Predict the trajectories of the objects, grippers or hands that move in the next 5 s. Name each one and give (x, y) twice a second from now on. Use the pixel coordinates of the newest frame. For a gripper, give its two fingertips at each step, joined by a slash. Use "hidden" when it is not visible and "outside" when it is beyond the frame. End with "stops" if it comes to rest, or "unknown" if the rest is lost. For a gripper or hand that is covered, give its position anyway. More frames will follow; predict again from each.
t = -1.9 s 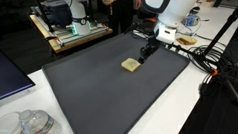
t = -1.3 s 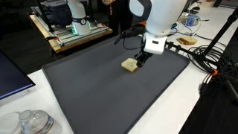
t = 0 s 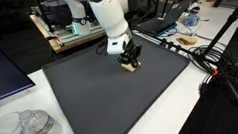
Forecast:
gripper: (133, 65)/(136, 63) (127, 61)/(130, 59) (124, 56)/(127, 54) (127, 48)/(130, 47) (130, 42)/(133, 41) (136, 35)/(139, 34) (135, 35)/(138, 34) (131, 44)/(134, 43) (128, 53)/(131, 52) (127, 61)/(130, 60) (126, 64)/(129, 63)

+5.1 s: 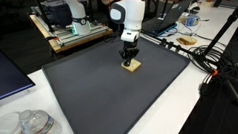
gripper: (126, 64)/(129, 63) (126, 64)/(129, 63) (126, 64)/(129, 63) (126, 64)/(129, 63) (126, 63)/(129, 63) (127, 60)/(130, 59) (128, 57)/(131, 56) (128, 55)/(130, 55) (131, 46)/(133, 47) (134, 45)/(137, 46) (138, 51)/(140, 52)

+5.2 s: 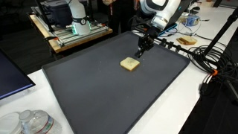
gripper: (139, 54)/(140, 55) (138, 55)/(140, 56) (140, 56)/(142, 56) (141, 62)/(143, 61) (140, 65)/(143, 64) (142, 70)/(145, 69) (139, 75)/(141, 73) (135, 73)/(138, 71) (128, 67)/(131, 65) (124, 65)/(126, 63) (122, 61)/(125, 59)

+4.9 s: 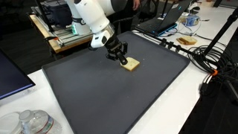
gripper: (122, 62)/(125, 60) (122, 58)/(125, 57) (122, 57)/(125, 55) (121, 56)/(123, 54) (119, 55)/(122, 53) (123, 48)/(126, 47) (125, 44)/(127, 44) (123, 39)/(125, 39) (123, 44)/(126, 43) (126, 48)/(129, 47) (125, 54)/(128, 53)

